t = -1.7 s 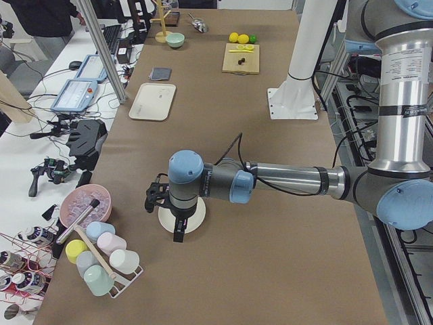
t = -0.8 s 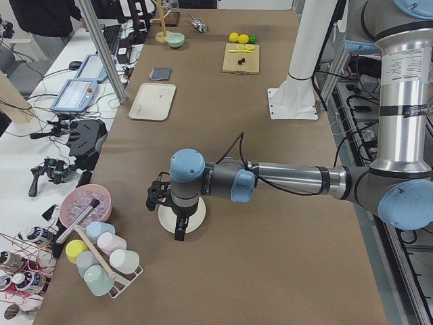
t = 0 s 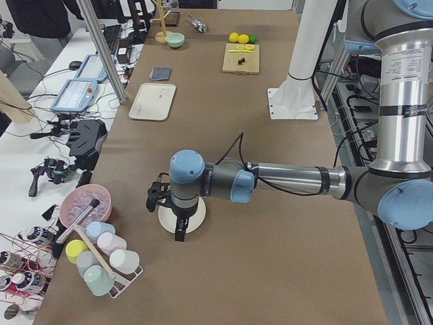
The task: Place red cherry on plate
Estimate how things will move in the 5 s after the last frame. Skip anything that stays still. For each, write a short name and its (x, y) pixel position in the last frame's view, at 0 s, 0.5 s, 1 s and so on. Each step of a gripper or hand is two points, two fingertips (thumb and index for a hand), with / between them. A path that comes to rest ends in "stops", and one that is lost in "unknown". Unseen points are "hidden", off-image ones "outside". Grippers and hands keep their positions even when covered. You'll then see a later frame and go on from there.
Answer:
round cream plate: (182, 214) (182, 214) (182, 214) (182, 214) (182, 214) (182, 213) (182, 213) (183, 212) (186, 211) (182, 208) (173, 174)
left gripper: (179, 241)/(181, 235) (179, 241)/(181, 235) (179, 241)/(181, 235) (179, 237)/(181, 232) (180, 229)/(182, 224) (179, 233)/(181, 226) (178, 240)/(181, 232) (176, 245)/(180, 237) (176, 243)/(179, 236) (166, 237)/(168, 231) (158, 206)/(160, 201)

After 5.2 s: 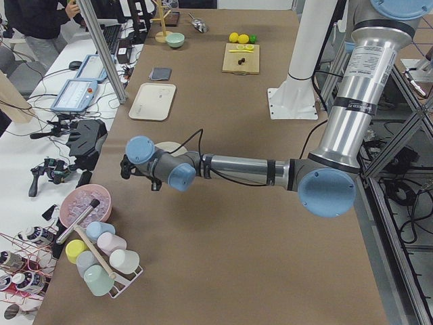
round cream plate: (168, 157) (179, 118) (190, 112) (201, 107) (211, 101) stops
left gripper: (155, 190)/(156, 186) (181, 135)/(182, 132) (189, 128)/(190, 125) (197, 120)/(198, 117) (205, 113)/(205, 110) (193, 122)/(194, 119) (182, 131)/(183, 128) (170, 139)/(172, 137) (168, 141)/(171, 139) (168, 143)/(170, 140) (167, 145)/(169, 142)
human hand: (73, 5)/(79, 7) (74, 6)/(80, 8) (78, 11)/(82, 14) (82, 17)/(85, 20) (87, 22)/(87, 26) (87, 23)/(87, 27) (87, 24)/(87, 28) (87, 25)/(87, 29) outside outside outside

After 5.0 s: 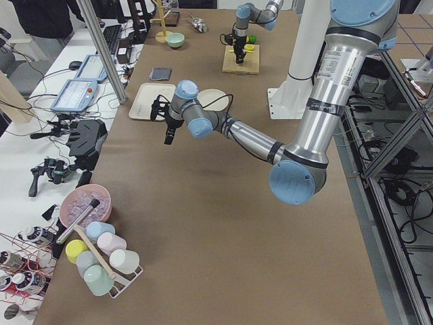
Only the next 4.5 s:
dark red cherry pair: (242, 61) (233, 66) (224, 74) (215, 88) (211, 98) stops
left gripper: (167, 144)/(169, 141) (162, 158)/(164, 154) (160, 172)/(161, 168) (163, 186)/(165, 181) (165, 194)/(167, 190) (165, 202)/(166, 198) (165, 210)/(165, 206) (169, 217)/(170, 212) (174, 224)/(175, 219) (179, 230)/(180, 226)
right gripper: (239, 63)/(242, 62) (231, 68)/(234, 67) (222, 76)/(225, 75) (213, 89)/(215, 88) (208, 96)/(209, 94) (202, 71)/(203, 69) (197, 37)/(198, 35) outside outside outside

